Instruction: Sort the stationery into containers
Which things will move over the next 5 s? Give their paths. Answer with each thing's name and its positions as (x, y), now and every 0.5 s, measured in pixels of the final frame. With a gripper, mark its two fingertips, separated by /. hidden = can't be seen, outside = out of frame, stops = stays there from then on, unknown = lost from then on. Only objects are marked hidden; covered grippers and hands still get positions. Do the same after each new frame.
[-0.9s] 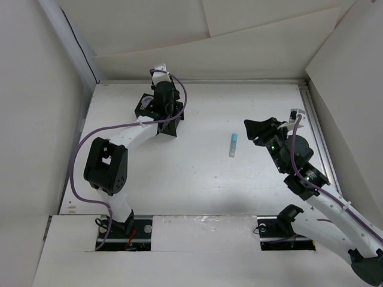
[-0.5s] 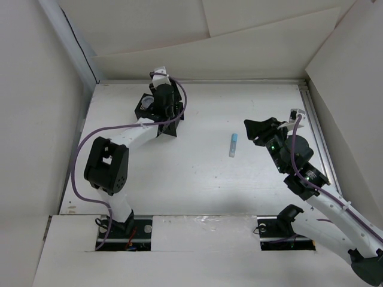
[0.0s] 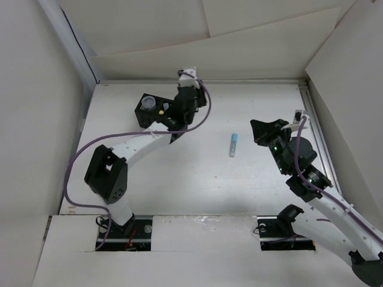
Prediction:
blue highlighter: (233, 145) (233, 145) (233, 145) (232, 145) (230, 139) (208, 114) (166, 98) (166, 102) hidden hidden hidden
robot's left gripper: (197, 90)/(203, 90) (231, 131)/(239, 134) (232, 129)/(240, 131) (232, 133)/(236, 135) (228, 134)/(232, 135) (198, 94)/(203, 93) (154, 81)/(158, 80) (150, 82)/(154, 81) (157, 87)/(162, 86) (161, 91)/(165, 90) (164, 91)/(170, 89)
robot's right gripper: (253, 120)/(253, 120) (263, 117)/(266, 118) (260, 117)/(264, 119) (258, 117)/(264, 120) (257, 117)/(263, 120) (257, 118)/(262, 120) stops

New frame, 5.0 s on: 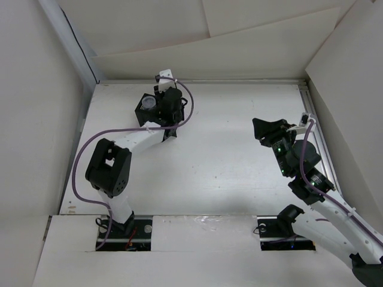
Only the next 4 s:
robot's left gripper: (163, 91)/(169, 89) (159, 91)/(176, 86) (150, 106)/(172, 98) (145, 119)/(165, 112) (149, 129)/(168, 123) (147, 132)/(166, 126) (143, 135)/(162, 129) (142, 136)/(161, 131) (147, 137)/(166, 132)
robot's right gripper: (254, 118)/(260, 121) (254, 118)/(260, 121) (245, 116)/(261, 123) (243, 117)/(259, 123) (238, 116)/(256, 122) (245, 111)/(262, 118) (239, 114)/(257, 120) (229, 118)/(248, 121) (231, 119)/(249, 120)

